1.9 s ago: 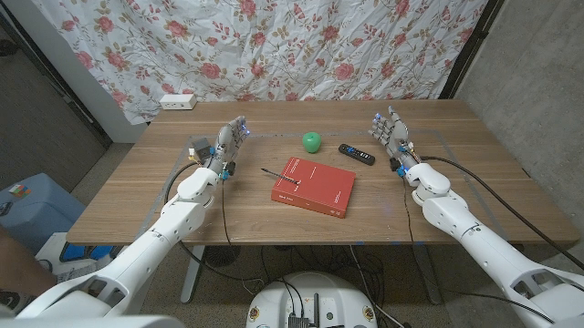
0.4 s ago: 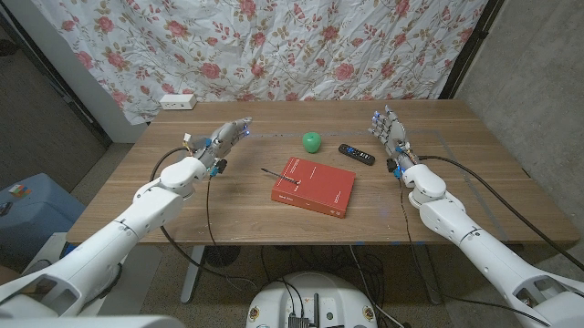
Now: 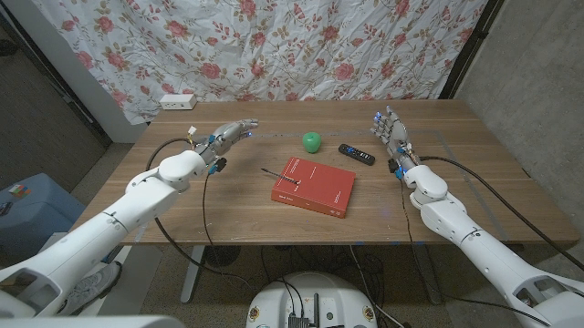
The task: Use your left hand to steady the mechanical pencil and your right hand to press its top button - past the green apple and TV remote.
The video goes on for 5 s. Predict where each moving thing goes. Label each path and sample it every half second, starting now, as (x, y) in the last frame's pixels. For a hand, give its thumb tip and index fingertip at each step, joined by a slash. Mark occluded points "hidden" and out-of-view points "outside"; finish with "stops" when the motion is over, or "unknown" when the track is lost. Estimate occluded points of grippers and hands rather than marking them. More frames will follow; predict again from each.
left robot hand: (255, 126)/(258, 120) (263, 131)/(266, 123) (269, 140)/(271, 130) (269, 149)/(275, 136) (266, 154)/(272, 140) (261, 159)/(269, 143) (262, 164)/(270, 147) (263, 169)/(272, 152) (265, 175)/(275, 160) (267, 181)/(277, 167) (269, 183)/(279, 171)
right robot hand: (388, 108)/(378, 114) (391, 109)/(380, 117) (392, 111)/(381, 118) (396, 112)/(385, 118) (399, 112)/(388, 118) (400, 111)/(390, 118) (401, 111)/(391, 118) (402, 112)/(392, 119) stops

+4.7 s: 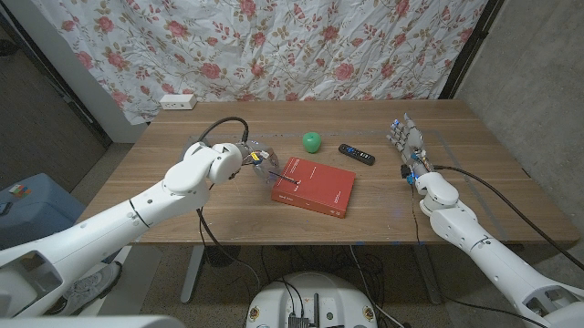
left robot hand: (268, 183)/(278, 170) (269, 182)/(279, 172) (270, 181)/(279, 173) (271, 179)/(278, 173) (272, 177)/(277, 173) (272, 176)/(277, 173) (272, 175)/(276, 172) (272, 174)/(276, 171) (272, 173)/(276, 170) (271, 170)/(276, 167) (271, 167)/(276, 164)

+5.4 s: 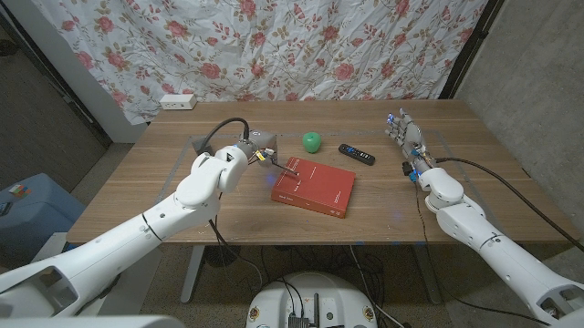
black mechanical pencil: (280, 166) (285, 160) (292, 154) (300, 148) (306, 143) (312, 140) (317, 136) (323, 133) (327, 131) stops
left robot hand: (272, 165)/(276, 161) (276, 160)/(281, 156) (283, 154)/(287, 151) (290, 150)/(294, 145) (297, 147)/(300, 141) (303, 145)/(304, 139) (309, 143)/(309, 137) (317, 142)/(317, 136) (321, 141)/(321, 135) stops
right robot hand: (401, 109)/(390, 115) (398, 106)/(388, 110) (395, 104)/(386, 106) (388, 105)/(384, 101) (382, 108)/(381, 98) (376, 109)/(380, 97) (374, 110)/(377, 97) (372, 113)/(374, 97) (368, 117)/(367, 99) (362, 121)/(360, 101) (356, 125)/(354, 104)

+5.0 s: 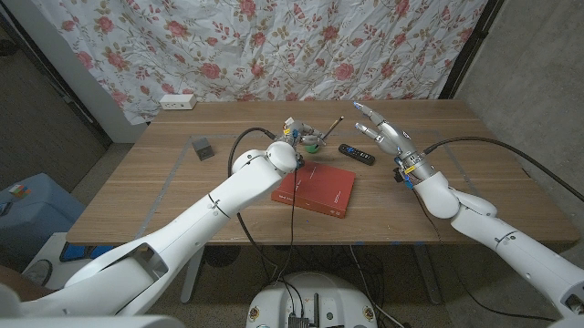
right robot hand: (356, 125)/(354, 104) (352, 127)/(349, 107) (349, 128)/(344, 110) (348, 129)/(343, 112) (347, 129)/(342, 113) (347, 129)/(341, 114) (346, 130)/(340, 115) (345, 131)/(340, 116) (345, 131)/(340, 117) stops

